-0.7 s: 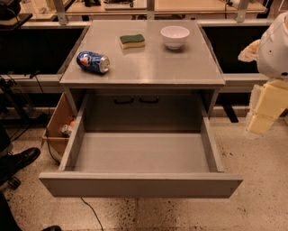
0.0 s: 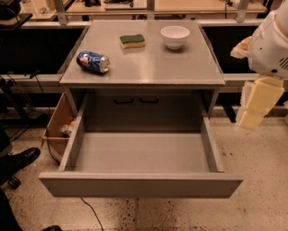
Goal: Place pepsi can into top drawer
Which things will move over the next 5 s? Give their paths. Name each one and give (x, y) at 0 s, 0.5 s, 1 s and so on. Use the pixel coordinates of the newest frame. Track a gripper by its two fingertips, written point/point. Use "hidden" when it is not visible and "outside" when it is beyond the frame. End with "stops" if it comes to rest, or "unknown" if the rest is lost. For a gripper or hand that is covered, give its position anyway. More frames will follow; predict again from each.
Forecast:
robot gripper: (243, 128)/(232, 54) (197, 111)/(194, 42) (160, 101)/(160, 37) (133, 97)/(135, 37) (116, 96)/(121, 38) (99, 96)/(106, 43) (87, 93)/(97, 46) (81, 89)/(92, 49) (84, 85)/(95, 50) (90, 78)/(98, 53) (96, 74)/(102, 56)

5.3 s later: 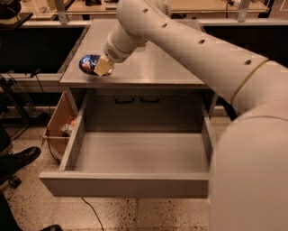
blue pepsi can: (96, 65) (109, 75) (122, 84) (126, 106) (129, 128) (132, 145) (131, 154) stops
robot gripper: (98, 74)/(104, 57) (112, 84)/(117, 67) (126, 95)/(130, 77) (130, 116)/(135, 98) (135, 137)/(139, 120) (137, 155)/(142, 137) (136, 163)/(141, 146) (137, 167)/(142, 149) (136, 169)/(142, 149) (133, 165)/(143, 140) (131, 164)/(144, 132)

